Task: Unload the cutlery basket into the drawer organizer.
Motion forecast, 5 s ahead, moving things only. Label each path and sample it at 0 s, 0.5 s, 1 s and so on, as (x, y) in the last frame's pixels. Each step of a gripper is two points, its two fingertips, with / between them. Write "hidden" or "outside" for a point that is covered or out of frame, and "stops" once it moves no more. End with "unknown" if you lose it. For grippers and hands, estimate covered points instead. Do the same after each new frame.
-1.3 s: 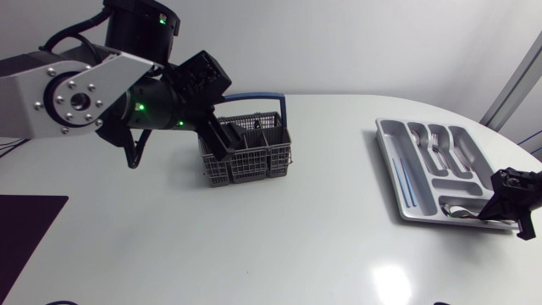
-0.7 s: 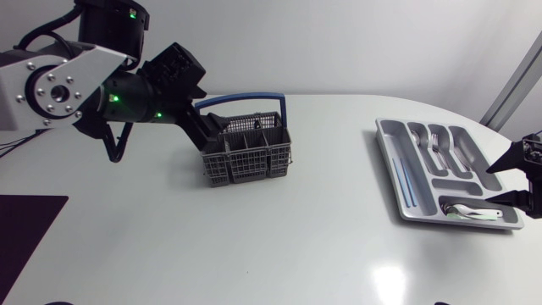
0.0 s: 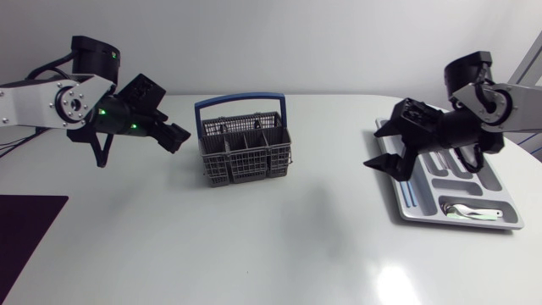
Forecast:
gray cutlery basket with blue handle: (245, 144) (246, 144) (256, 149) (266, 154) (272, 158) stops
robot's left gripper: (168, 117)/(192, 136) (181, 131)/(202, 146) (185, 131)/(206, 145) (200, 132)/(221, 148) (208, 140)/(228, 159) (206, 139)/(225, 156) (206, 138)/(225, 155) (204, 140)/(223, 156) (192, 133)/(214, 152) (153, 112)/(183, 132) (108, 102)/(149, 123)
robot's right gripper: (362, 167)/(374, 136) (309, 162)/(321, 144) (292, 141)/(295, 138) (304, 160)/(306, 158) (317, 163)/(320, 160) (315, 167)/(317, 164) (314, 171)/(316, 168) (316, 171)/(322, 162) (332, 174)/(350, 153) (375, 151)/(401, 131) (401, 145)/(439, 126)

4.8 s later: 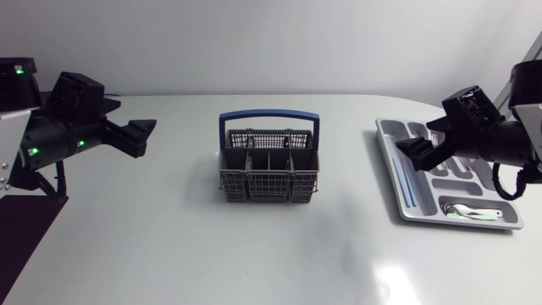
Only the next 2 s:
robot's left gripper: (122, 102)/(160, 122) (82, 109)/(130, 126) (65, 136)/(115, 145) (64, 165)/(112, 170) (66, 185)/(114, 188)
robot's right gripper: (392, 147)/(425, 128) (415, 151)/(459, 135) (432, 159)/(486, 147) (432, 173)/(485, 167) (428, 187)/(477, 186)

